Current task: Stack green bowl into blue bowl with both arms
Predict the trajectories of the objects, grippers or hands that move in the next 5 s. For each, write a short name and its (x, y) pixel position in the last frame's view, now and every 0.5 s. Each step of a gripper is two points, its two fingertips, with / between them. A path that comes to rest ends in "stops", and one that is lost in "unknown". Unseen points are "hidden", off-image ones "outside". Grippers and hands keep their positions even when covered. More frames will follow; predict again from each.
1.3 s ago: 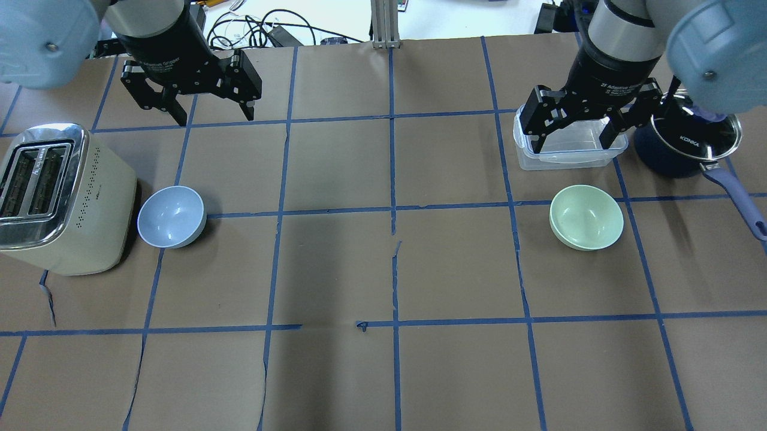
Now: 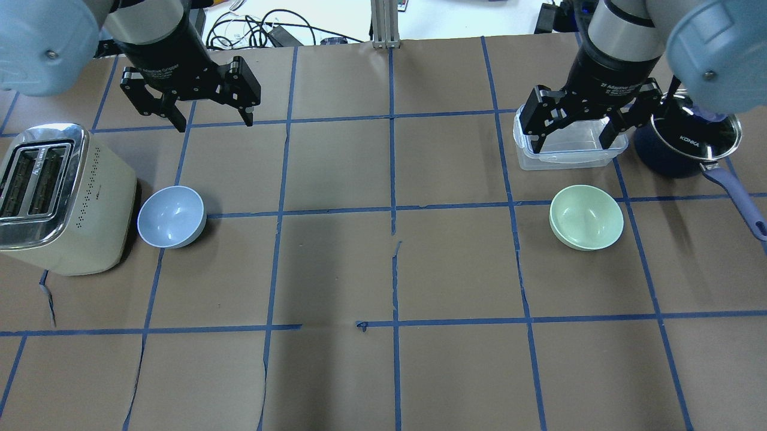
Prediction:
blue bowl: (171, 217) (171, 217) (171, 217) (171, 217) (171, 217) (171, 217) (171, 217) (172, 215) (176, 209) (201, 199) (267, 196)
green bowl: (586, 218) (586, 218) (586, 218) (586, 218) (586, 218) (586, 218) (586, 218) (586, 218) (586, 218) (591, 212) (604, 197)
robot's left gripper: (185, 130)/(247, 124) (185, 130)/(247, 124) (185, 130)/(247, 124) (188, 133)/(249, 127) (197, 167)/(249, 163) (191, 195)/(236, 196) (193, 208)/(235, 211) (204, 218)/(226, 220) (209, 217)/(211, 217) (228, 199)/(231, 199) (300, 190)/(302, 190)
robot's right gripper: (536, 148)/(599, 145) (537, 149)/(599, 145) (538, 149)/(600, 145) (543, 149)/(605, 145) (560, 147)/(618, 143) (556, 165)/(607, 162) (546, 188)/(592, 184) (539, 197)/(583, 194) (537, 201)/(580, 198) (543, 205)/(569, 203) (559, 193)/(562, 193)

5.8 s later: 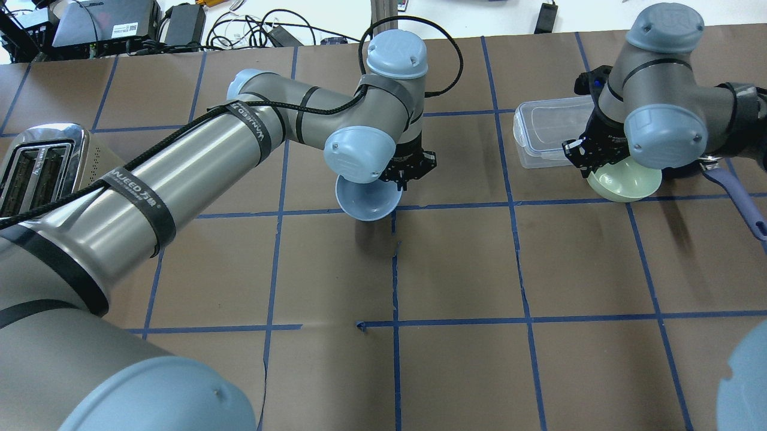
blue bowl: (368, 192) (374, 193) (380, 194) stops
green bowl: (624, 172) (626, 172) (628, 171) (627, 169) (612, 157) (578, 145) (505, 148) (453, 152) (414, 166) (401, 175) (391, 184)
robot's left gripper: (401, 186)/(403, 185) (416, 193)/(418, 193) (414, 195)/(425, 195) (368, 158)/(412, 159) (273, 108)/(325, 113) (225, 100)/(284, 105) (214, 137)/(274, 139) (214, 131)/(273, 129) (215, 128)/(275, 126) (211, 131)/(272, 130) (210, 134)/(270, 132)
robot's right gripper: (584, 174)/(586, 174) (588, 172)/(591, 172) (588, 173)/(591, 173) (590, 171)/(592, 171) (588, 164)/(590, 164) (535, 143)/(538, 143) (466, 145)/(469, 145) (414, 149)/(416, 149) (377, 164)/(380, 164) (366, 172)/(368, 172) (360, 177)/(363, 177)

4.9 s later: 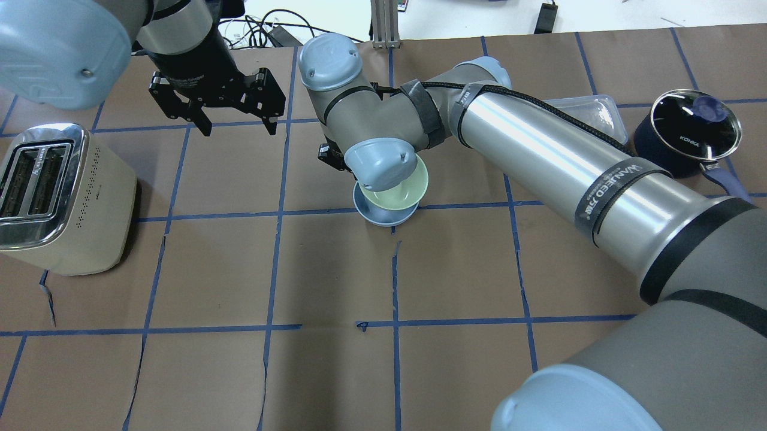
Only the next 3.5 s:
robot's right gripper: (360, 176)/(363, 177) (352, 170)/(375, 173) (375, 136)/(420, 141) (435, 110)/(484, 114) (494, 117)/(550, 117) (524, 131)/(584, 131) (531, 137)/(593, 136) (535, 137)/(598, 136)

